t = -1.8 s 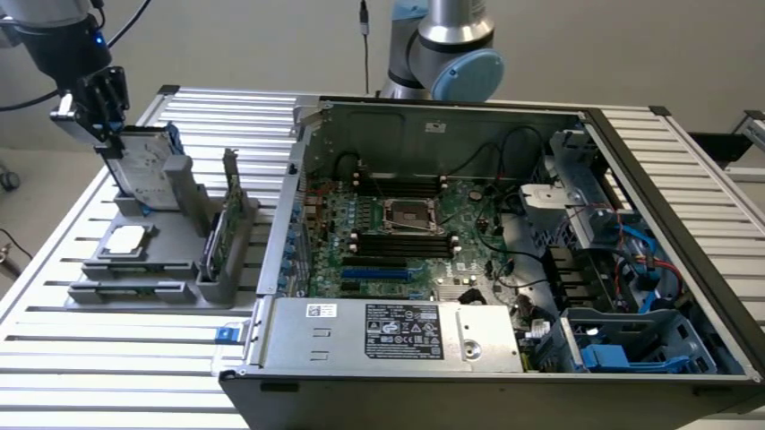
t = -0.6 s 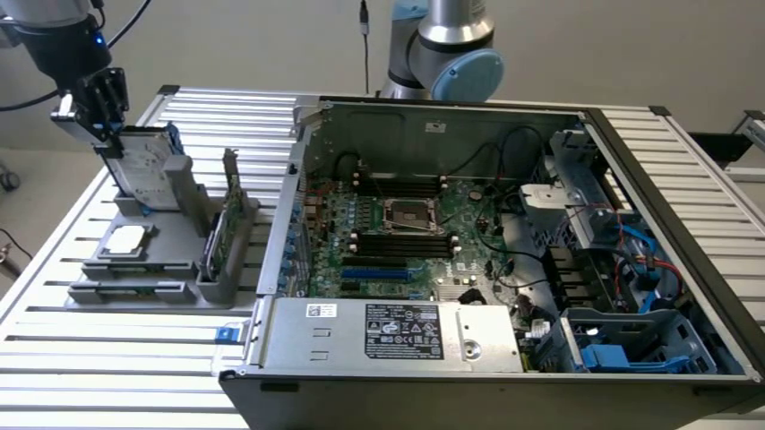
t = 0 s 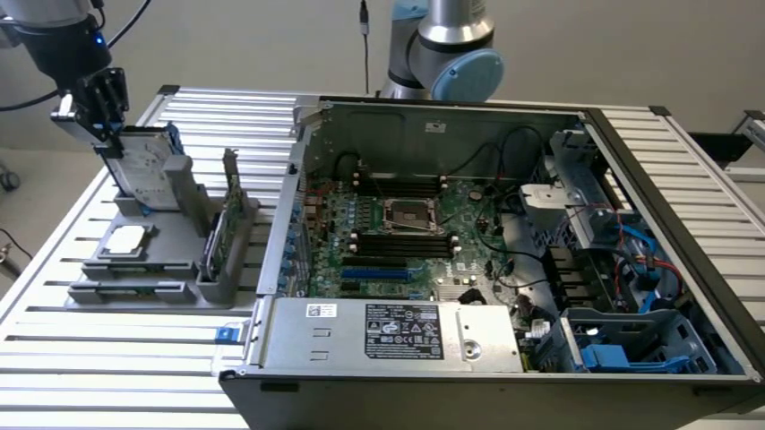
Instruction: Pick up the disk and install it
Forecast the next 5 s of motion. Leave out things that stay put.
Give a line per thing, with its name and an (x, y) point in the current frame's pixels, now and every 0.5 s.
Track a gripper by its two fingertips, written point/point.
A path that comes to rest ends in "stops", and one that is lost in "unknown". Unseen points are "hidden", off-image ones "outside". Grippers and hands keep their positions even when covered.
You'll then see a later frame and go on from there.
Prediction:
hard disk in blue caddy: (151, 168) (151, 168) (150, 167) (147, 161) (141, 149) (134, 137) (127, 122) (128, 108) (137, 96) (148, 85) (162, 74)
gripper: (124, 149)/(118, 158) (124, 149)/(118, 158) (123, 147)/(117, 156) (119, 140)/(113, 150) (113, 128)/(106, 137) (105, 114)/(98, 123) (98, 99)/(91, 108) (97, 83)/(89, 92) (106, 70)/(98, 79) (118, 57)/(110, 66) (131, 45)/(123, 54)

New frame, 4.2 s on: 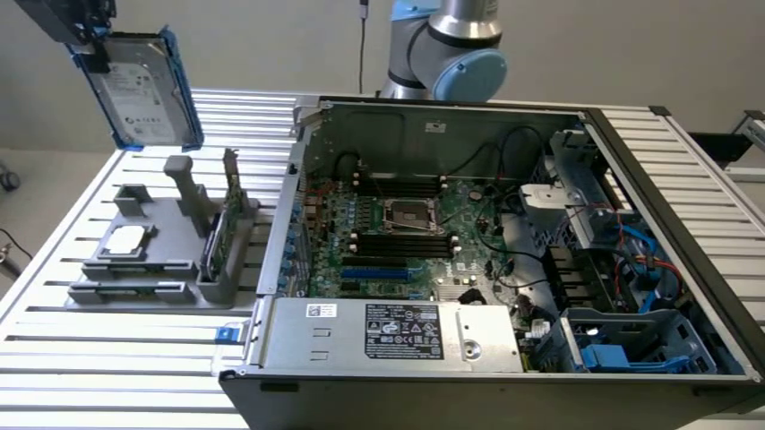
hard disk in blue caddy: (140, 91) (154, 80) (168, 70) (182, 60) (198, 53) (216, 51) (235, 49) (254, 47) (274, 47) (295, 49) (316, 50)
gripper: (111, 65)/(103, 74) (123, 53)/(115, 61) (136, 40)/(129, 49) (150, 29)/(143, 37) (165, 19)/(158, 27) (183, 15)/(177, 24) (203, 14)/(197, 22) (222, 13)/(218, 22) (243, 14)/(239, 23) (264, 15)/(261, 24) (286, 16)/(283, 26)

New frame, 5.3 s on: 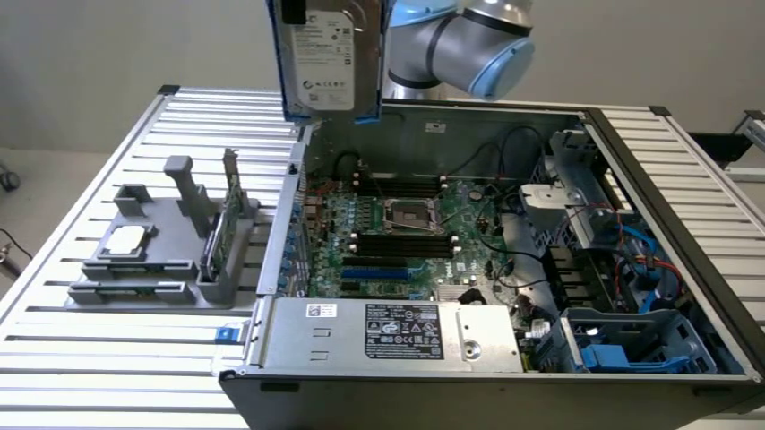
hard disk in blue caddy: (329, 51) (349, 51) (370, 51) (391, 50) (414, 47) (433, 48) (452, 55) (475, 62) (500, 69) (526, 78) (550, 89)
gripper: (299, 17)/(297, 27) (320, 20)/(319, 30) (339, 20)/(339, 31) (359, 15)/(360, 26) (383, 7)/(385, 17) (402, 7)/(404, 18) (420, 14)/(424, 25) (441, 21)/(445, 33) (467, 28)/(473, 41) (492, 37)/(500, 50) (515, 47)/(524, 61)

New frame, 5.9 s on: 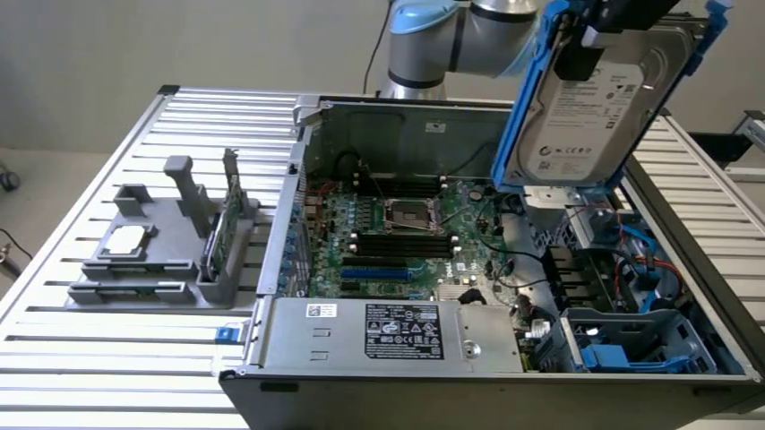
hard disk in blue caddy: (594, 109) (622, 120) (647, 133) (672, 147) (688, 171) (704, 195) (711, 225) (710, 244) (703, 254) stops
gripper: (560, 71)/(572, 87) (588, 81)/(601, 99) (615, 91)/(630, 109) (640, 106)/(657, 125) (661, 129)/(679, 150) (679, 157)/(699, 180) (692, 189)/(713, 215) (692, 206)/(713, 233) (685, 214)/(703, 241) (680, 220)/(697, 246) (680, 220)/(697, 246)

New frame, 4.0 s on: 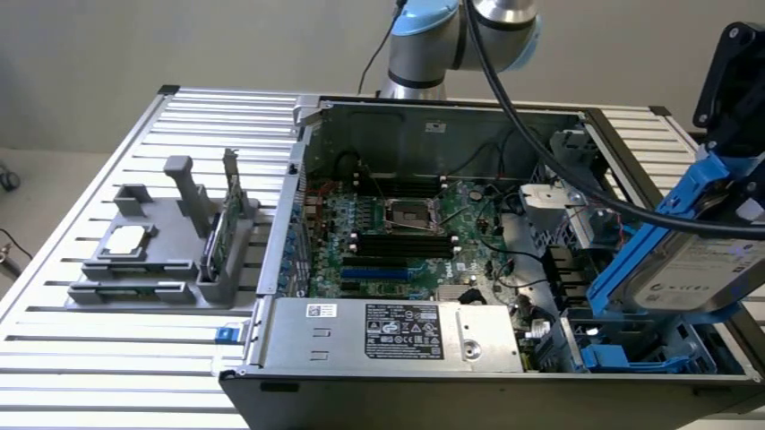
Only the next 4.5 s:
hard disk in blue caddy: (703, 254) (701, 256) (699, 258) (696, 260) (691, 265) (685, 269) (680, 274) (676, 278) (672, 281) (669, 283)
gripper: (685, 214)/(703, 241) (680, 220)/(697, 246) (680, 220)/(697, 246) (680, 220)/(697, 246) (678, 222)/(695, 248) (670, 230)/(686, 256) (665, 235)/(680, 261) (662, 239)/(677, 265) (657, 244)/(672, 270) (656, 245)/(671, 270)

